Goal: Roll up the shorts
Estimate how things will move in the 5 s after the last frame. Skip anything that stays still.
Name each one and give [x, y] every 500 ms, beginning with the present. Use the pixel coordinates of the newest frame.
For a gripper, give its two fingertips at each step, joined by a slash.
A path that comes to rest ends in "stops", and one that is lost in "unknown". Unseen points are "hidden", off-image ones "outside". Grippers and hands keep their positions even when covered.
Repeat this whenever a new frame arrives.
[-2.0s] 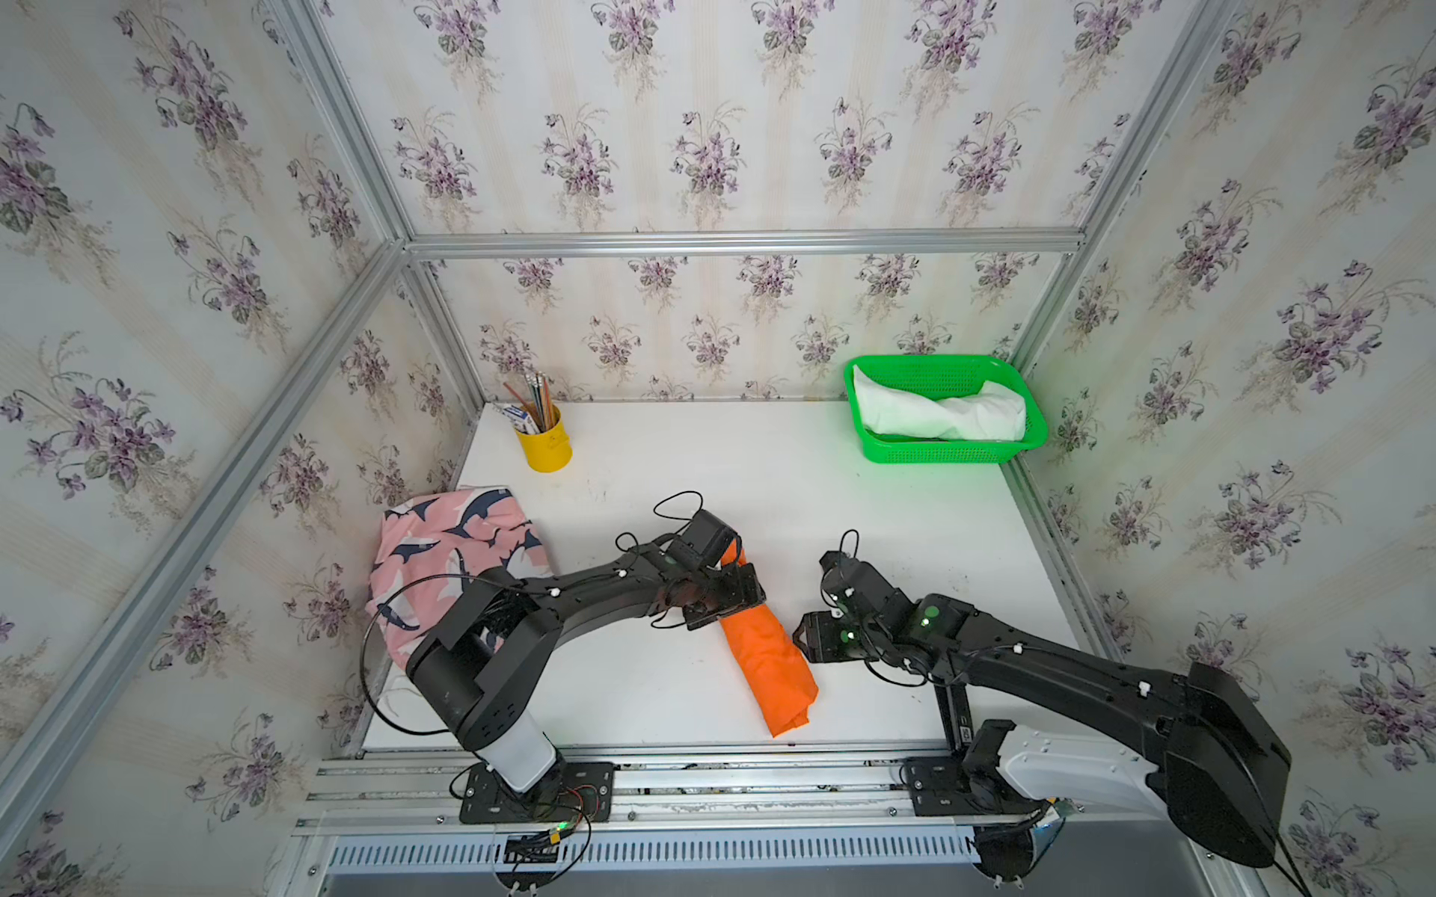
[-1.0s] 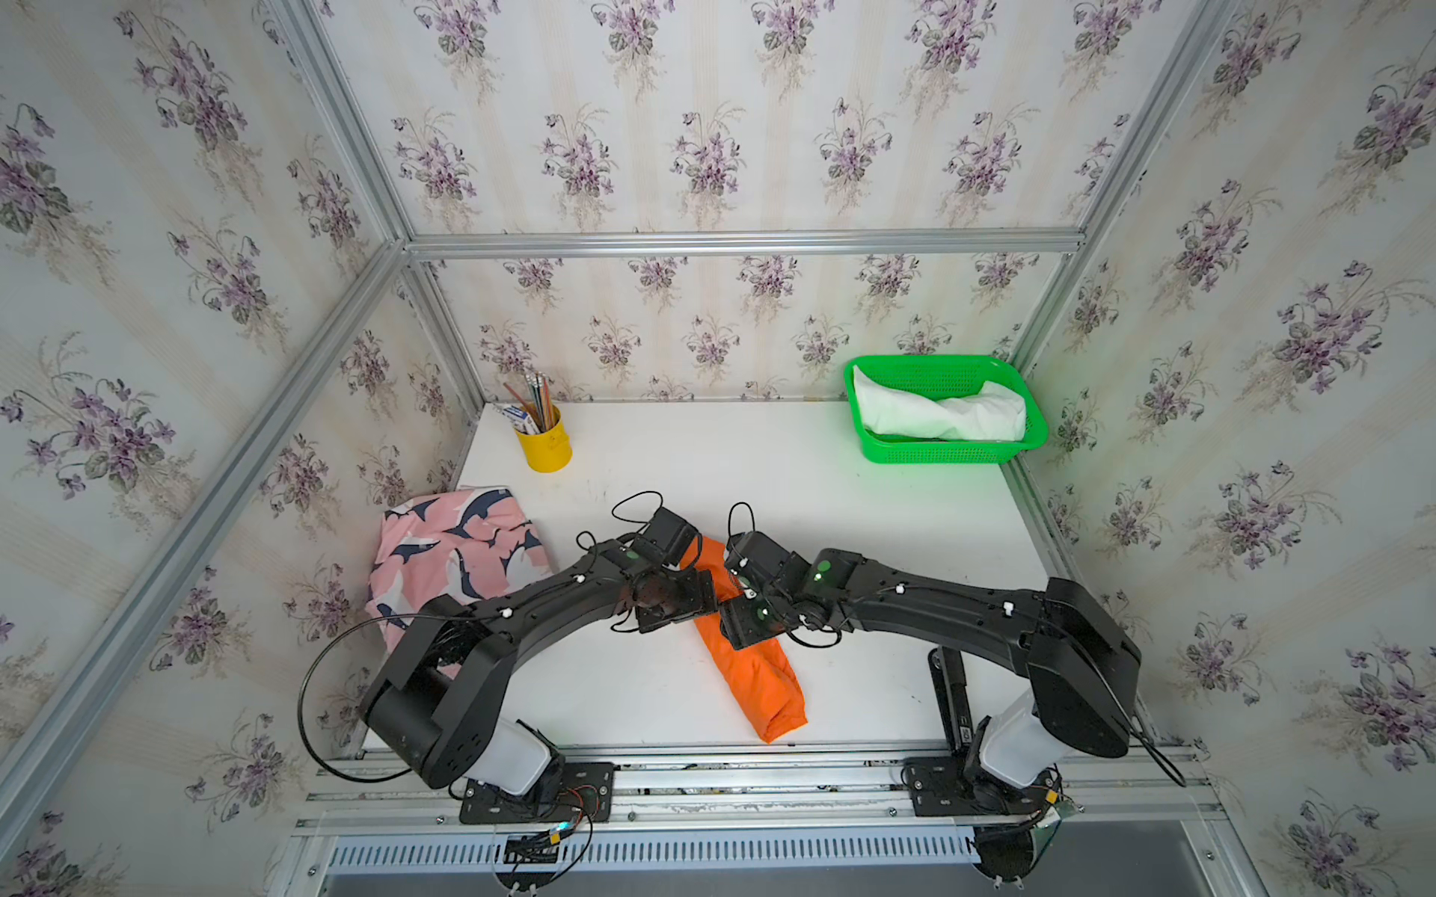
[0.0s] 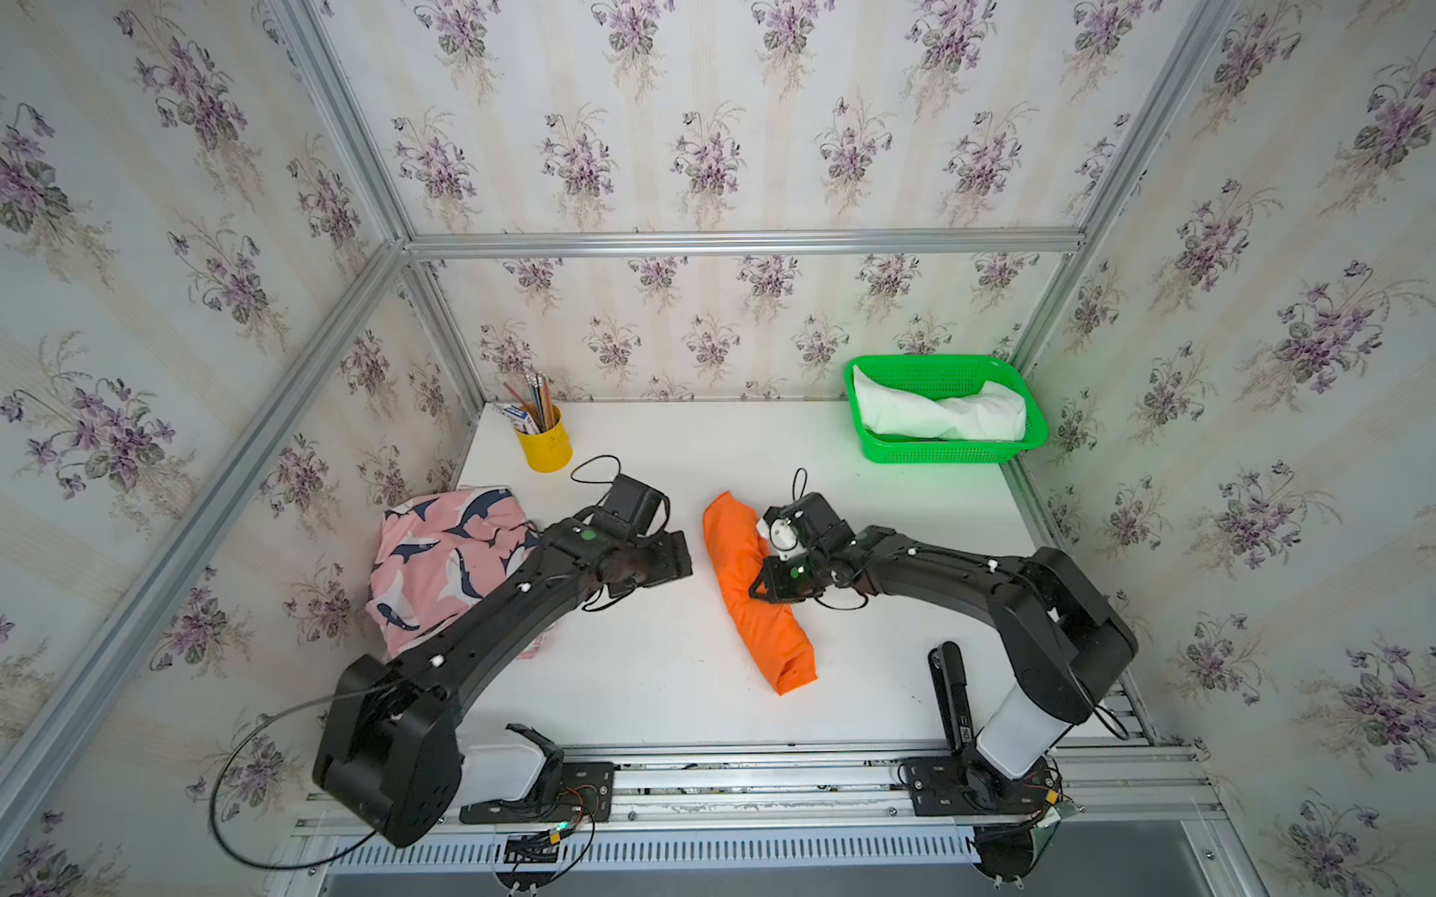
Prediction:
rolled orange shorts: [758, 592] [829, 523] [900, 454] [944, 415] stops
pink shark-print shorts: [455, 572] [455, 572] [455, 572] [457, 574] [459, 578] [478, 577] [563, 566] [648, 560] [641, 554] [631, 544] [631, 542]
robot's left gripper: [643, 576]/[689, 562] [597, 573]/[648, 558] [593, 582]/[645, 567] [574, 579]/[629, 561] [528, 569]/[584, 541] [527, 595]/[567, 571] [674, 565]/[686, 562] [676, 593]/[717, 590] [647, 606]/[692, 604] [665, 583]/[713, 587] [697, 562]/[711, 567]
robot's right gripper: [751, 591]/[757, 591] [892, 378]/[896, 385] [925, 421]/[925, 428] [927, 405]/[924, 439] [958, 391]/[950, 441] [902, 394]/[922, 439] [856, 505]/[872, 516] [796, 601]/[816, 604] [729, 601]/[736, 603] [720, 553]/[722, 554] [723, 550]/[725, 551]

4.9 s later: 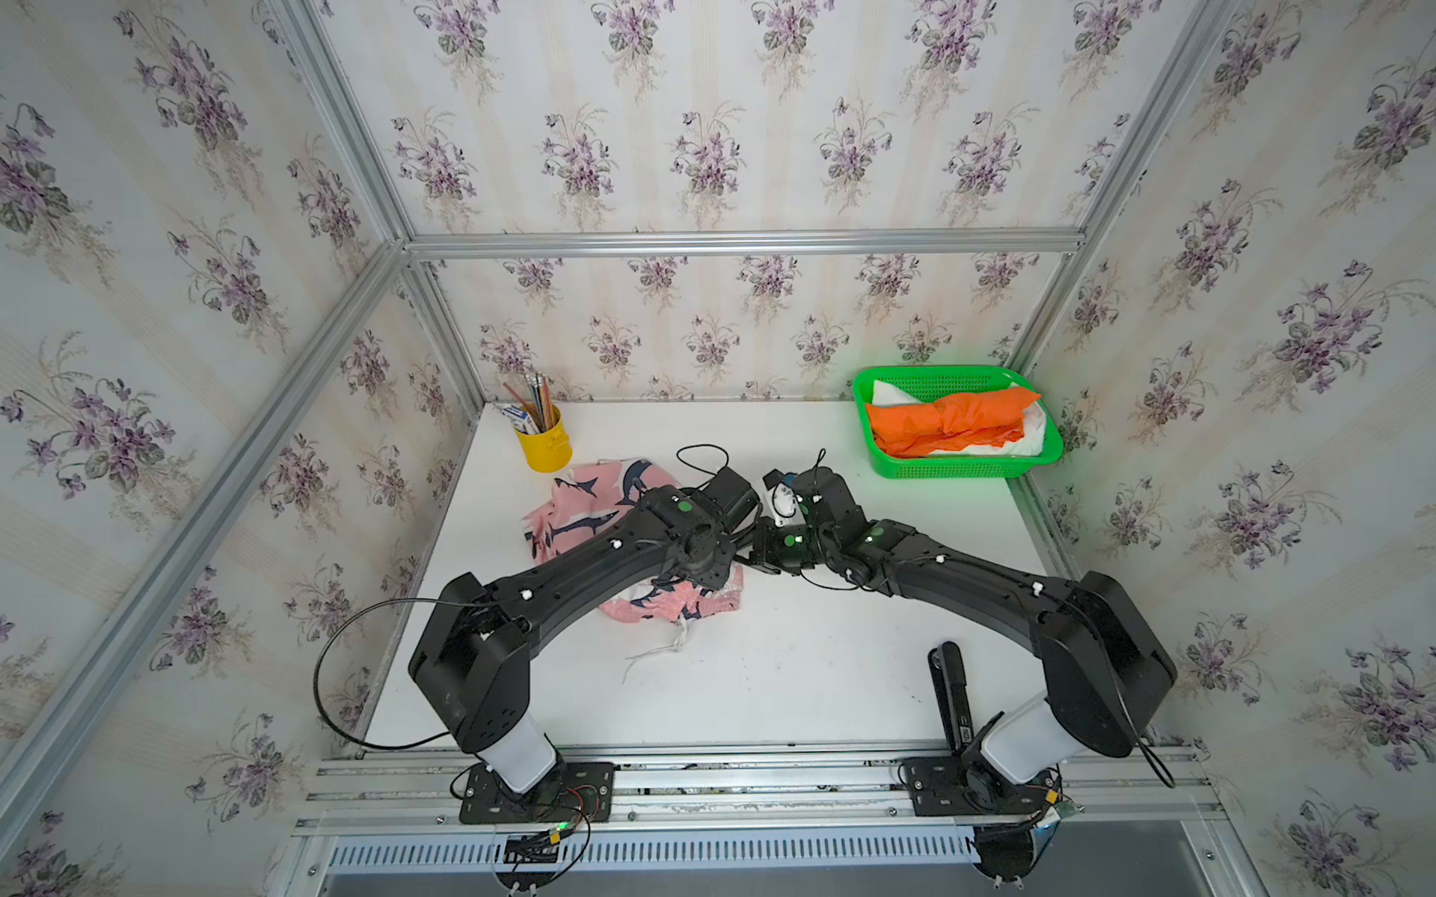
pink shark-print shorts: [631, 543] [635, 538] [646, 528] [700, 487] [767, 493] [761, 330] [720, 536] [709, 552] [716, 561] [720, 585] [738, 610]
robot's left gripper: [685, 561]/[713, 570] [704, 554]/[707, 554] [702, 545]/[704, 546] [630, 449]/[633, 449] [633, 376]/[637, 376] [632, 296]/[635, 295] [631, 620]/[633, 619] [565, 609]/[594, 594] [613, 609]/[647, 601] [610, 600]/[642, 593] [628, 560]/[661, 557]
robot's right gripper: [723, 553]/[726, 554] [748, 573]/[769, 580] [732, 590]/[737, 593] [779, 422]/[782, 423] [844, 345]/[848, 347] [874, 264]/[877, 266] [822, 647]/[826, 648] [742, 605]/[763, 597] [775, 515]/[791, 516] [827, 610]/[842, 613] [793, 550]/[810, 553]

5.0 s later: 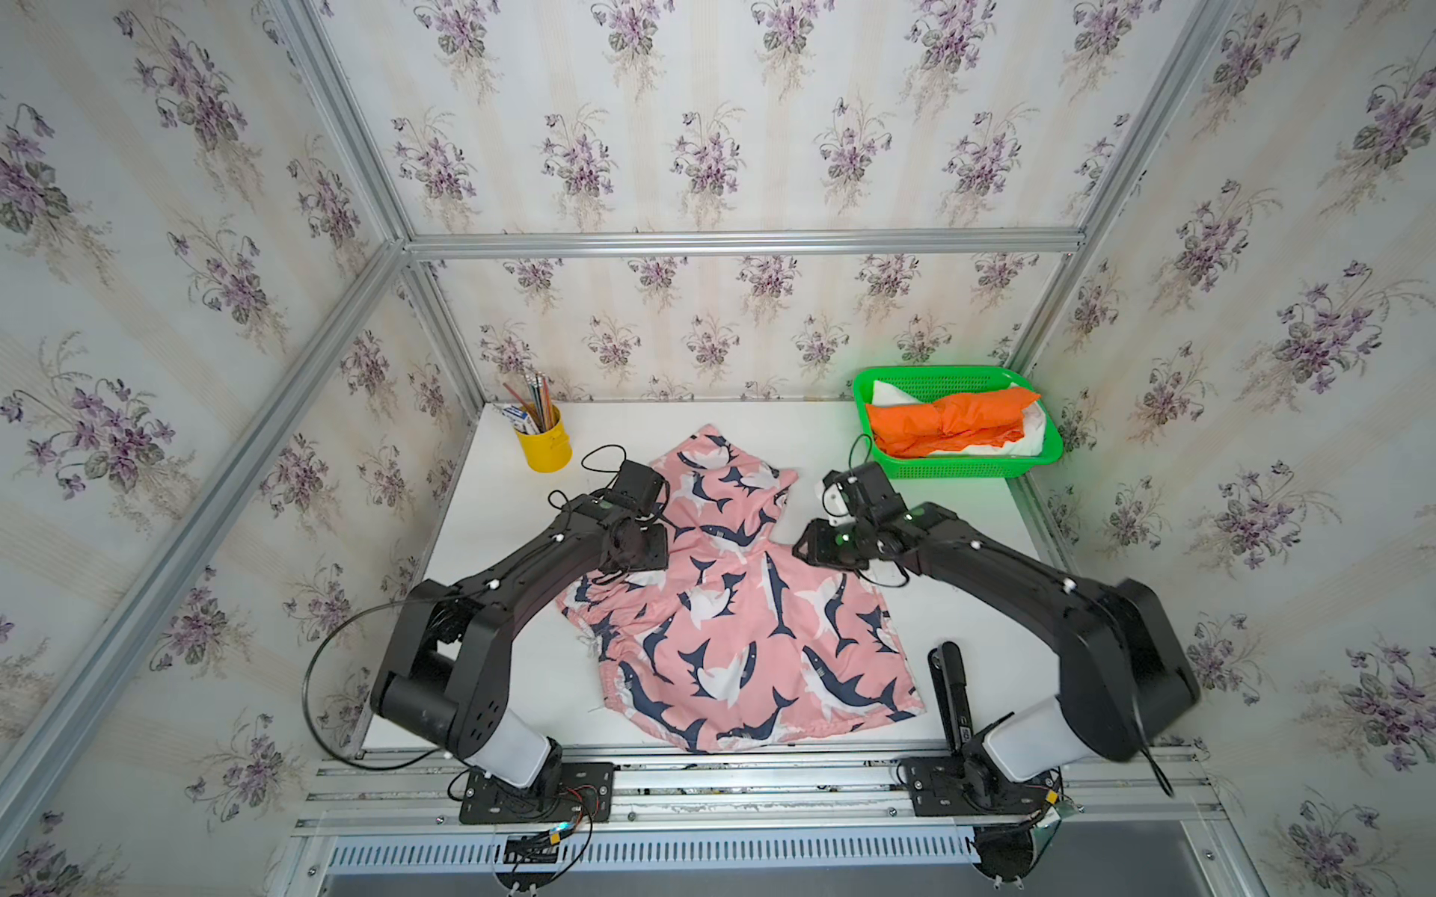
pink shark-print shorts: [738, 610] [740, 608] [743, 595] [746, 582] [747, 576] [747, 576] [747, 576] [747, 570] [740, 552] [734, 534] [718, 524]
robot's left gripper: [628, 560]/[661, 557] [612, 621]/[645, 616] [633, 540]/[665, 538] [572, 631]/[609, 622] [594, 637]/[625, 632] [604, 639]/[621, 636] [588, 647]/[619, 641] [604, 637]/[607, 636] [591, 645]/[598, 644] [590, 609]/[602, 606] [540, 550]/[578, 542]
robot's right gripper: [793, 551]/[810, 553] [763, 490]/[774, 494] [832, 495]/[846, 501] [821, 554]/[840, 558] [841, 612]/[861, 616] [867, 678]/[896, 692] [874, 717]/[898, 732] [868, 673]/[871, 676] [899, 550]/[902, 552] [799, 418]/[802, 419] [764, 405]/[788, 416]

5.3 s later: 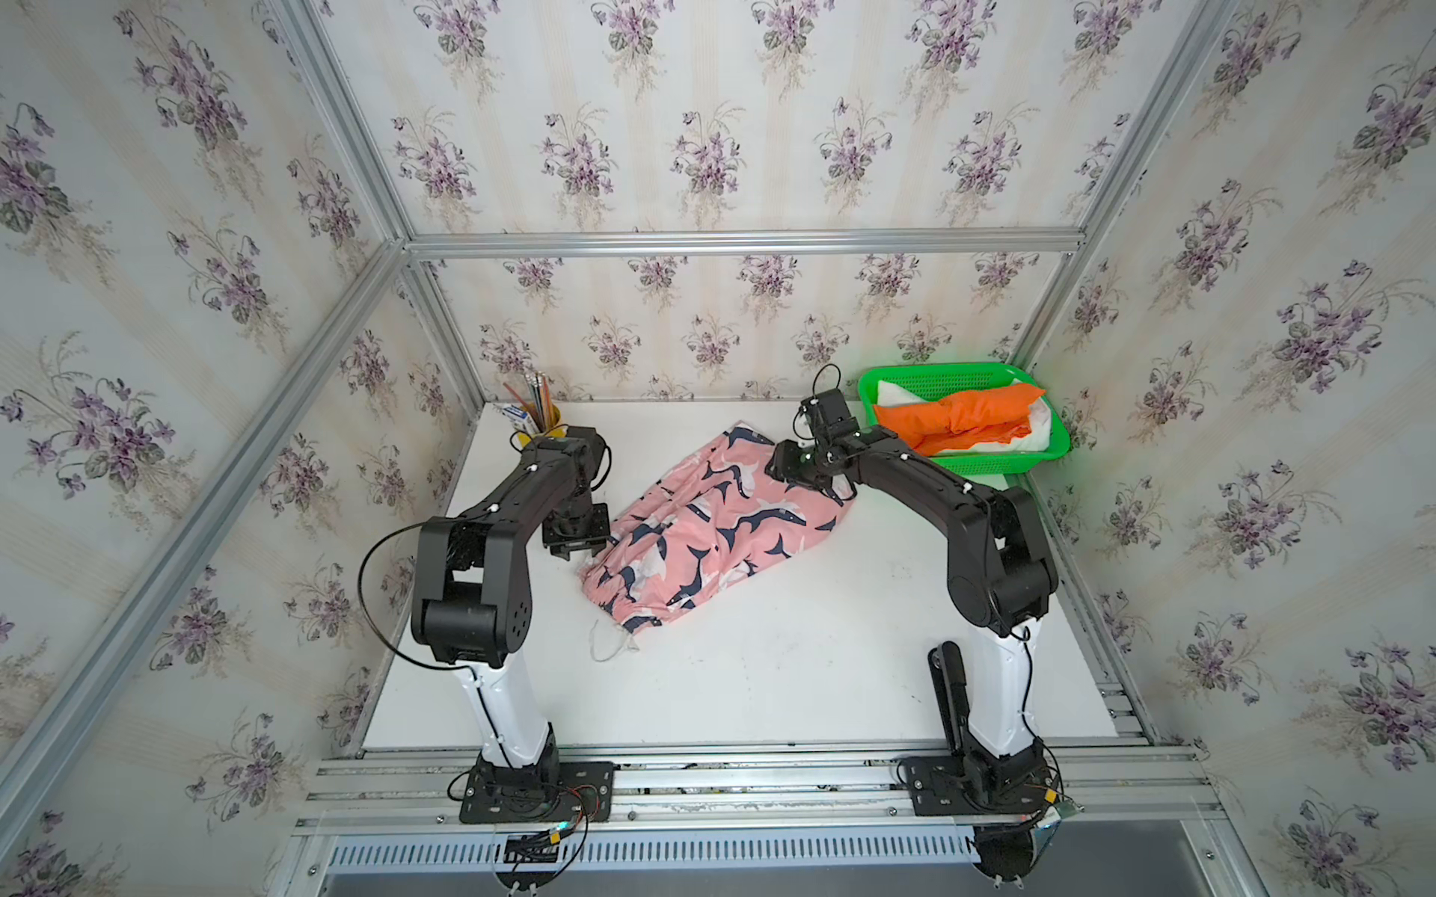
pink shark-print shorts: [716, 527] [731, 549] [743, 556] stops
robot's left gripper: [571, 557]/[594, 554] [647, 643]/[664, 644] [699, 645]/[723, 647] [684, 674]/[699, 675] [673, 661]/[687, 661] [672, 667]/[682, 666] [670, 668]/[680, 666] [657, 670]/[666, 668] [651, 669]/[679, 661] [659, 676]/[699, 668] [690, 682]/[697, 680]
robot's right gripper: [766, 469]/[789, 475] [769, 492]/[787, 494] [788, 488]/[806, 489] [750, 640]/[771, 635] [735, 645]/[738, 644] [700, 634]/[702, 634] [697, 637]/[699, 637] [680, 634]/[682, 635] [685, 613]/[702, 617] [740, 678]/[743, 678] [743, 671]/[757, 669]

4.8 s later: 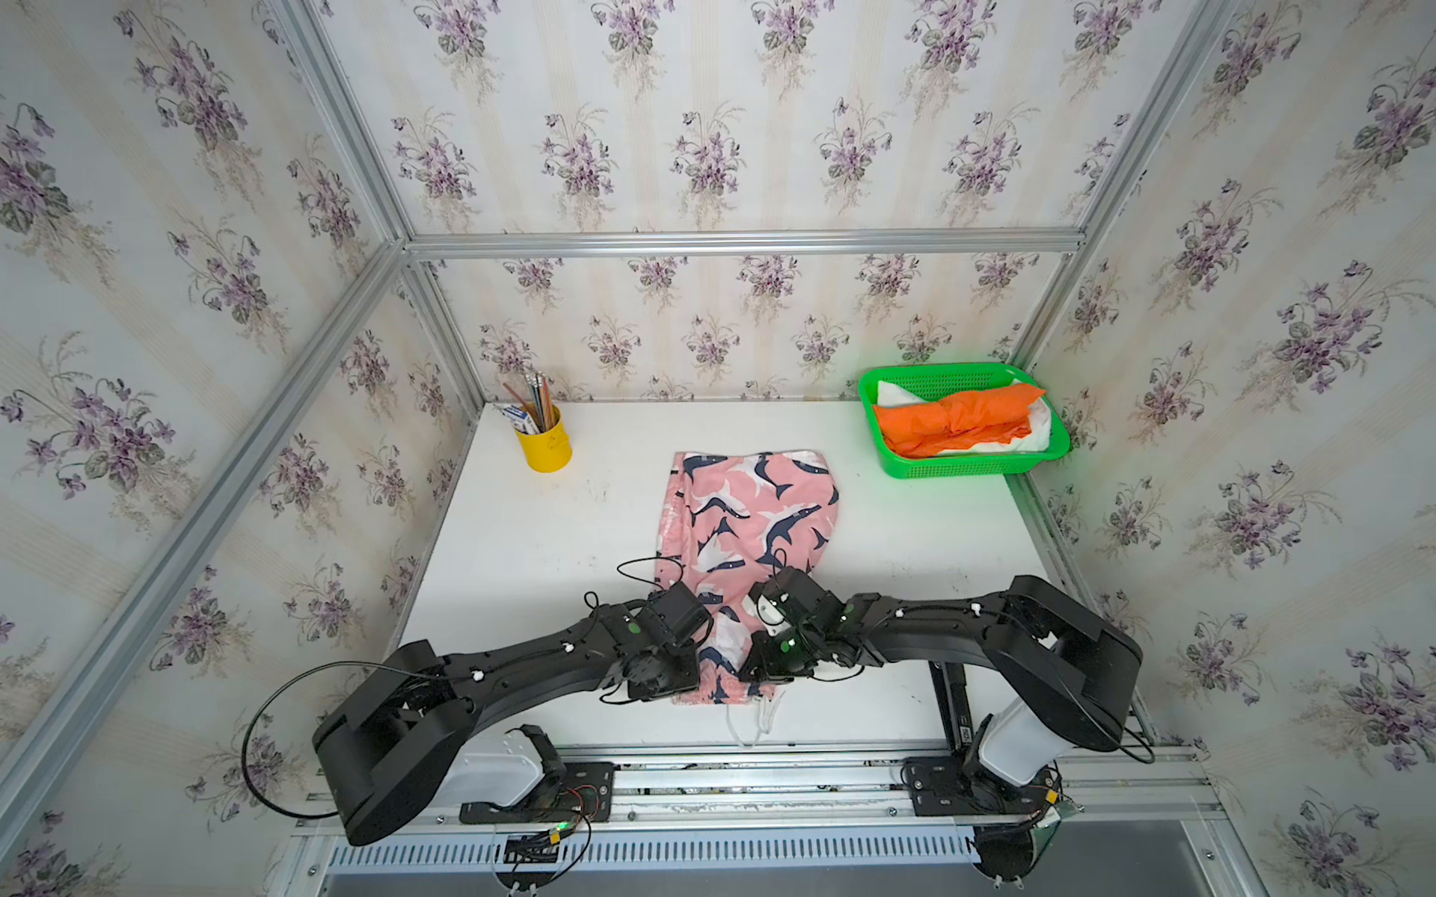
robot's left gripper: [672, 687]/[695, 682] [697, 660]/[703, 659] [700, 659]/[707, 656] [694, 667]/[702, 663] [659, 641]/[679, 634] [626, 642]/[660, 636] [667, 628]/[698, 629] [676, 626]/[685, 626] [667, 606]/[699, 608] [668, 604]/[690, 611] [673, 611]/[687, 614]
robot's right gripper: [740, 678]/[743, 678] [745, 658]/[771, 636] [716, 707]/[739, 654] [733, 667]/[747, 642] [727, 673]/[729, 665] [703, 658]/[705, 654] [710, 637]/[713, 635] [725, 628]/[741, 616] [736, 622]/[739, 621] [730, 626]/[733, 625] [744, 603]/[765, 587]

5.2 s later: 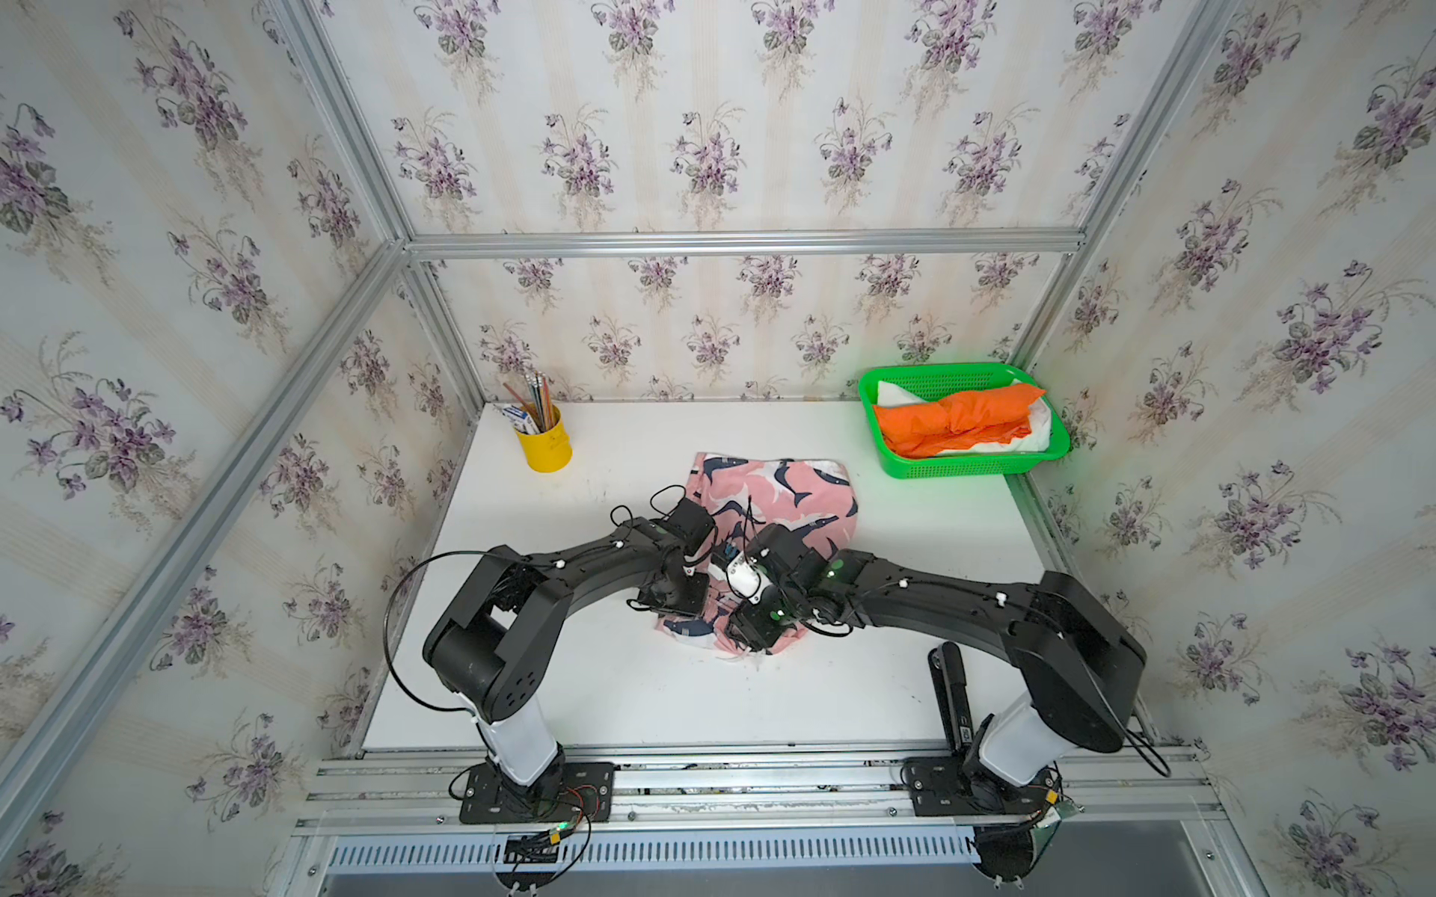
pink shark-print shorts: [758, 547] [760, 545] [763, 547] [771, 551] [769, 557] [753, 572] [734, 589] [730, 592] [734, 580] [734, 573] [734, 566]
robot's left gripper: [679, 610]/[695, 613] [655, 618]/[695, 618] [652, 621]/[695, 609] [686, 618]/[692, 616] [694, 624]/[700, 622] [681, 634]/[694, 628] [630, 630]/[666, 619] [672, 643]/[704, 633] [680, 638]/[680, 638] [670, 627]/[671, 627] [624, 617]/[663, 612]
robot's right gripper: [728, 632]/[747, 609] [746, 612]/[748, 610] [747, 622]/[750, 620] [741, 627]/[758, 605] [731, 677]/[741, 632] [736, 646]/[737, 641] [705, 686]/[707, 680] [707, 675]/[708, 672] [724, 661]/[731, 650] [744, 642]/[746, 640] [733, 625]/[735, 625]

